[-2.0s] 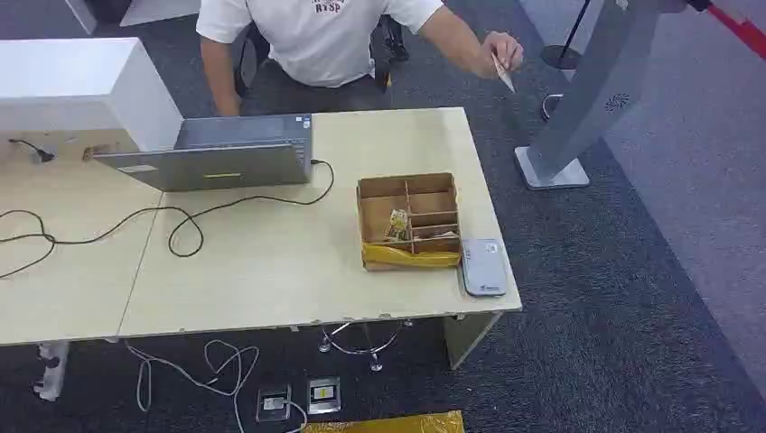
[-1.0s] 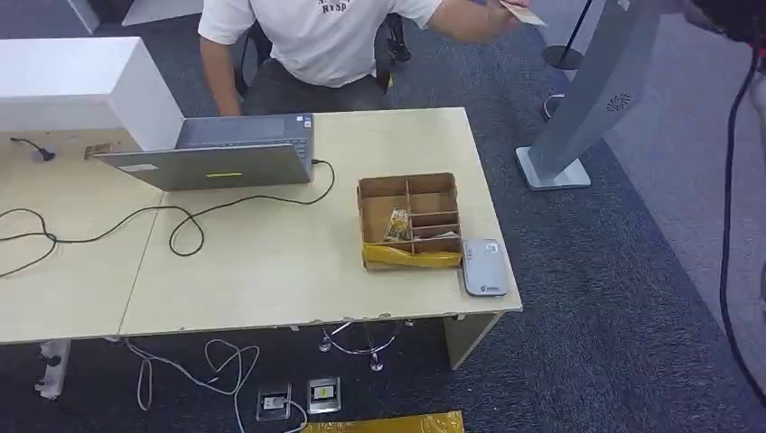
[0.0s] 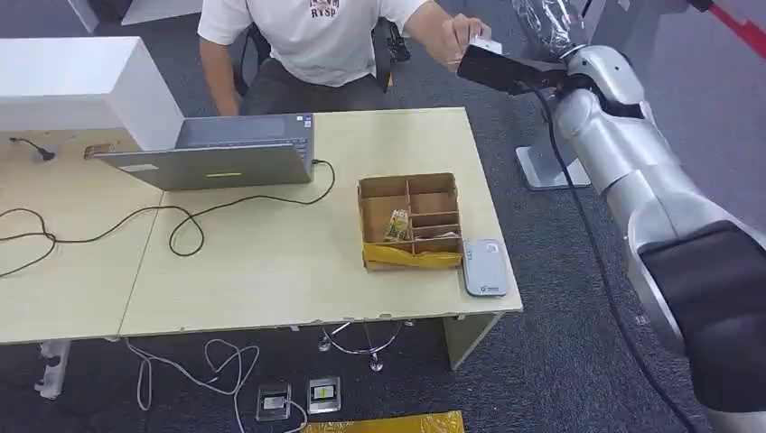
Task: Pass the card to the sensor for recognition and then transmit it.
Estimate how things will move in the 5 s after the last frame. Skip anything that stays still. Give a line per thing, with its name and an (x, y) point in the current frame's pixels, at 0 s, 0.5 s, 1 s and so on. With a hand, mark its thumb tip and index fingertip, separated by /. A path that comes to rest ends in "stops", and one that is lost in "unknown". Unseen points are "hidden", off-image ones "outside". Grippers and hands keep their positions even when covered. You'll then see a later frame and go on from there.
beige printed card: (468, 59) (486, 41) (492, 47) (497, 92) (505, 152) (513, 212) (509, 220) (505, 228) (506, 239) (507, 247) (505, 250)
hand (human) on the left: (455, 56)/(466, 50) (452, 53)/(461, 46) (437, 117)/(446, 113) (428, 161)/(438, 159) stops
right hand (robot): (502, 50)/(513, 4) (492, 46)/(498, 18) (488, 57)/(491, 37) (493, 102)/(495, 82) (501, 161)/(504, 143) (509, 221)/(513, 203) (503, 229)/(508, 211) (500, 236)/(504, 219) (502, 246)/(505, 229) (502, 254)/(506, 239) (500, 256)/(504, 241)

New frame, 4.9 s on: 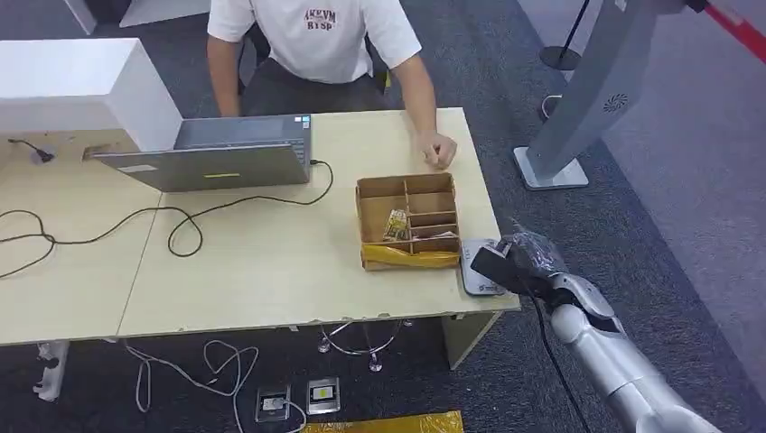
beige printed card: (505, 251) (503, 246) (484, 192) (466, 137) (451, 109) (405, 146) (402, 161) stops
hand (human) on the left: (432, 163)/(442, 160) (433, 163)/(442, 160) (439, 143)/(448, 139) (444, 124)/(455, 117) (442, 118)/(454, 111) (406, 142)/(414, 147) (438, 160)/(446, 163) (442, 157)/(460, 167) (453, 165)/(474, 169) (460, 171)/(480, 170) (460, 171)/(481, 170)
right hand (robot): (500, 257)/(504, 242) (498, 252)/(503, 237) (481, 199)/(484, 181) (465, 147)/(465, 126) (450, 120)/(449, 97) (442, 121)/(437, 69) (436, 117)/(442, 38) (431, 180)/(429, 106) (427, 230)/(427, 160) (430, 245)/(435, 181) (437, 242)/(444, 185)

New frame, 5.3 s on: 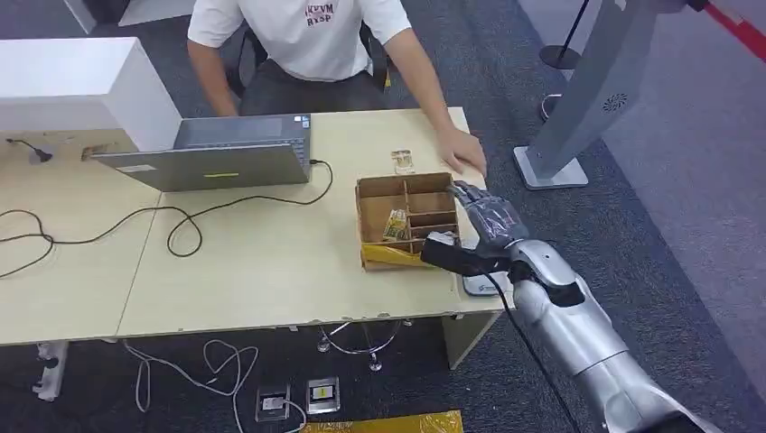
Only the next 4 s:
thin white card: (438, 236) (438, 236) (438, 236) (438, 236) (438, 236) hidden (429, 232) (431, 169) (434, 106)
hand (human) on the left: (461, 171)/(481, 170) (461, 171)/(482, 170) (461, 171)/(482, 170) (461, 171)/(482, 170) (461, 171)/(482, 170) (461, 171)/(482, 170) (458, 169)/(480, 167) (444, 135)/(461, 132) (430, 101)/(443, 96)
right hand (robot): (440, 239)/(449, 188) (434, 244)/(436, 192) (429, 249)/(423, 196) (429, 248)/(423, 196) (430, 246)/(423, 213) (430, 248)/(425, 233) (429, 240)/(426, 225) (431, 179)/(430, 161) (434, 117)/(434, 97)

